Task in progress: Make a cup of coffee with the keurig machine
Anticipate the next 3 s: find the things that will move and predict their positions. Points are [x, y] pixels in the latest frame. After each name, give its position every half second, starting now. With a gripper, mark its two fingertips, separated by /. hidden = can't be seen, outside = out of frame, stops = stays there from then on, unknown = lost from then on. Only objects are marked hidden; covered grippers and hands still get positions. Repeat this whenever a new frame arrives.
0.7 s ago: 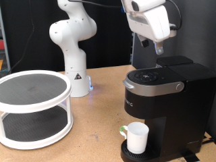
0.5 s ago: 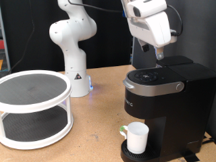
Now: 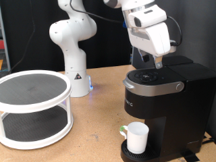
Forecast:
white robot gripper: [146, 61]/[159, 68] [146, 70]/[152, 73] [146, 73]/[148, 75] [145, 74]/[148, 76] [145, 76]/[148, 77] stops

